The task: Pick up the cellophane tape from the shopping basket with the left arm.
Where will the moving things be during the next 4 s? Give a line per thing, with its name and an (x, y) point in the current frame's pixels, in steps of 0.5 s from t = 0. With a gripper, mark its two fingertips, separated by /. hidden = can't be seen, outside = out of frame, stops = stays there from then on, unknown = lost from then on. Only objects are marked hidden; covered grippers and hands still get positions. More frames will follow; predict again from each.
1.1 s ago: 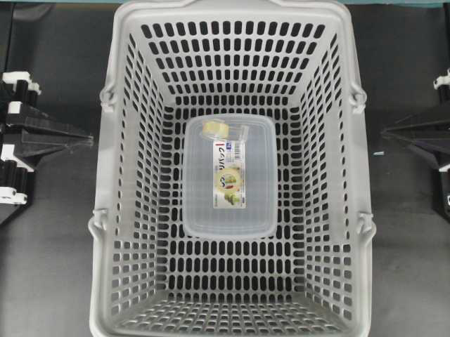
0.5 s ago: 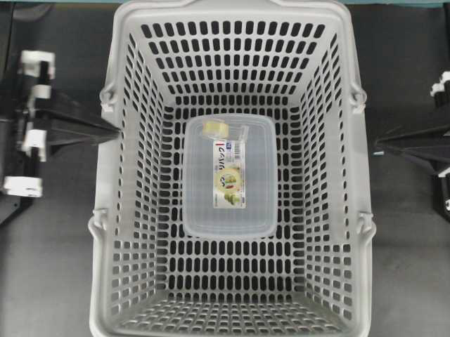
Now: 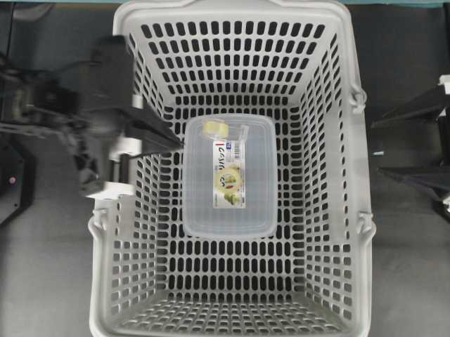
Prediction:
small yellowish cellophane tape roll: (229, 180) (229, 180) (229, 180) (229, 180) (229, 180) (233, 173) (236, 166) (234, 162) (232, 158)
robot's left gripper: (180, 144)/(180, 149) (215, 135)/(214, 190) (235, 153)/(234, 204) (231, 160)/(231, 208) (231, 170)/(230, 199) (241, 160)/(240, 191) (236, 149)/(234, 185) stops

